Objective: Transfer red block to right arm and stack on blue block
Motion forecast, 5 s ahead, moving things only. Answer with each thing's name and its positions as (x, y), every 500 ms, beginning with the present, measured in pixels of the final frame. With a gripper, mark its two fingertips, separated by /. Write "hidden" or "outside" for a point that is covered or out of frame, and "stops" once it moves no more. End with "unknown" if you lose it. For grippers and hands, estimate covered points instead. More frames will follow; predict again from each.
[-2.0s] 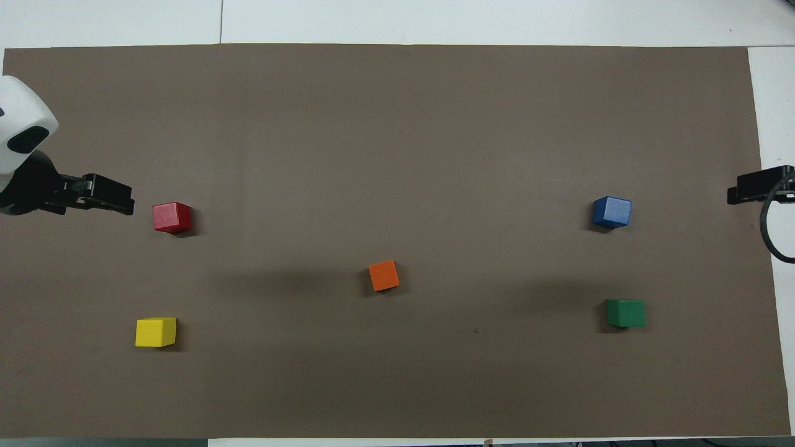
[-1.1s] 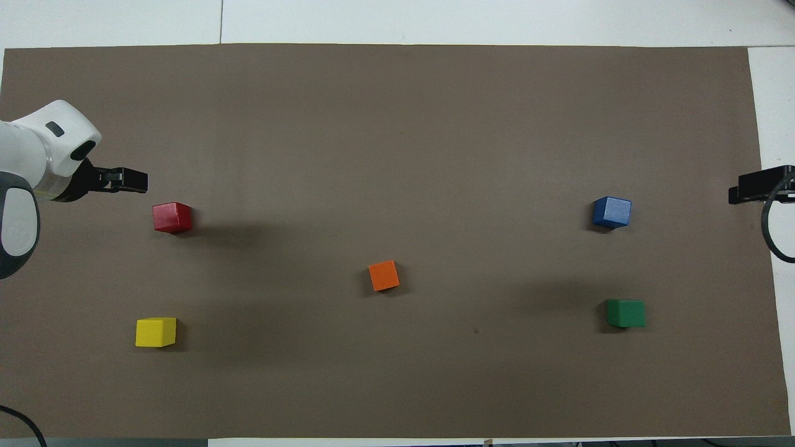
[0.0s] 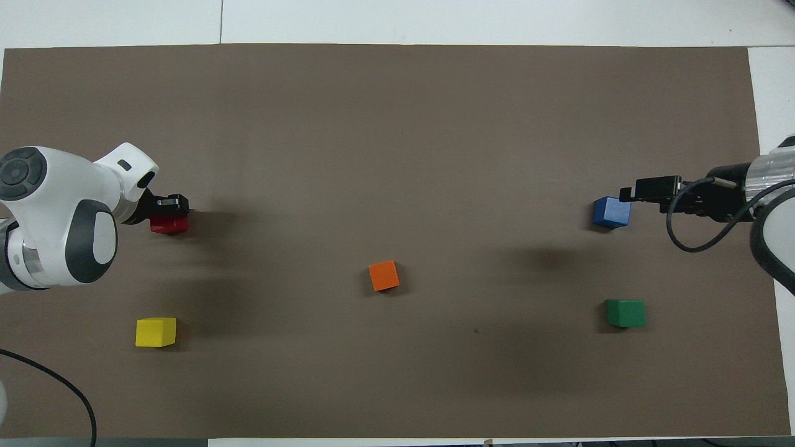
red block: (169, 220) (178, 224) (241, 228) (338, 260) (406, 263) (422, 279) (422, 281) (422, 283) (427, 279) (445, 270) (513, 258)
left gripper: (184, 202)/(179, 217) (191, 209)/(180, 229) (251, 211)/(226, 238) (347, 241)/(330, 278) (413, 242)/(407, 287) (427, 258)/(421, 303) (429, 260)/(422, 304) (427, 262)/(420, 307) (422, 255)/(415, 317) (380, 234)/(372, 307) (288, 218)/(269, 288)
right gripper: (620, 195)/(636, 191) (562, 187)/(586, 193) (513, 226)/(541, 230) (431, 246)/(444, 257) (420, 290)/(437, 273) (429, 294)/(438, 275) (423, 295)/(431, 276) (417, 294)/(427, 277) (422, 288)/(431, 274) (438, 277)/(449, 267) (499, 263)/(512, 256)

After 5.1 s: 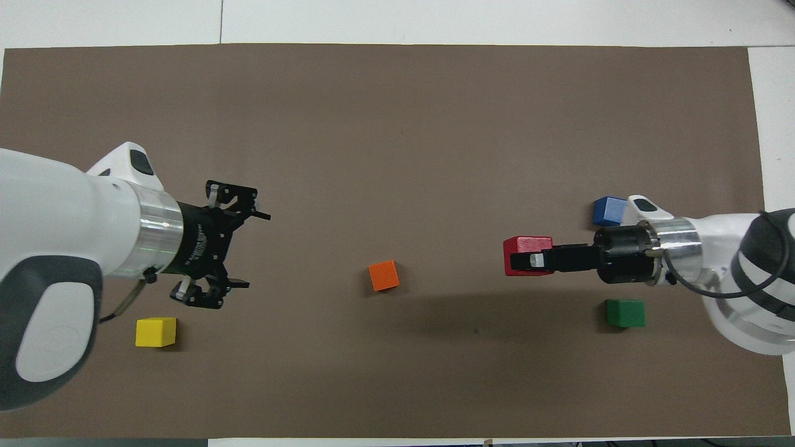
red block: (528, 256) (608, 246) (636, 219) (634, 201) (628, 190) (622, 189) (620, 191) (620, 191) (619, 194) (618, 198) (618, 202)
left gripper: (270, 216)/(248, 284) (158, 208)/(112, 256) (113, 203)/(46, 224) (106, 194)/(36, 203) (107, 206)/(37, 212) (109, 210)/(41, 215) (109, 202)/(41, 207) (109, 192)/(40, 197) stops
right gripper: (512, 261)/(525, 253) (584, 256)/(603, 244) (609, 229)/(635, 219) (610, 206)/(640, 203) (608, 189)/(639, 193) (603, 187)/(634, 193) (601, 189)/(632, 194) (601, 190)/(632, 195) (600, 192)/(632, 197) (598, 196)/(631, 202) (594, 199)/(634, 205)

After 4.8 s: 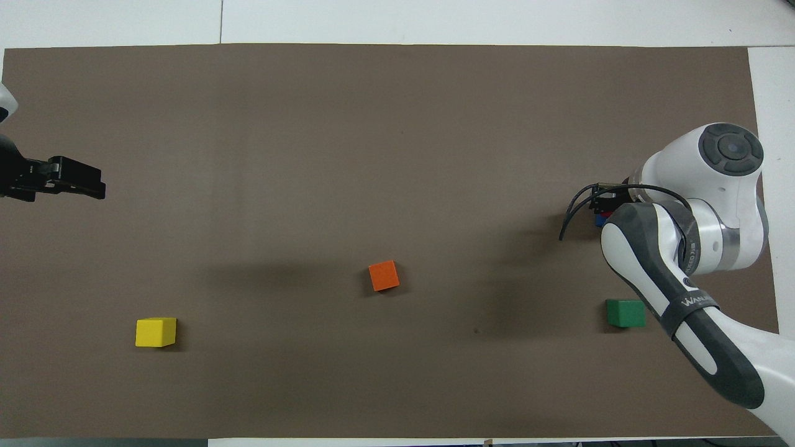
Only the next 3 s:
right gripper: (596, 199)/(631, 205) (590, 201)/(638, 206) (600, 196)/(649, 200) (649, 195)/(678, 191) (704, 209)/(714, 197) (733, 219)/(744, 206) (741, 212)/(752, 200)

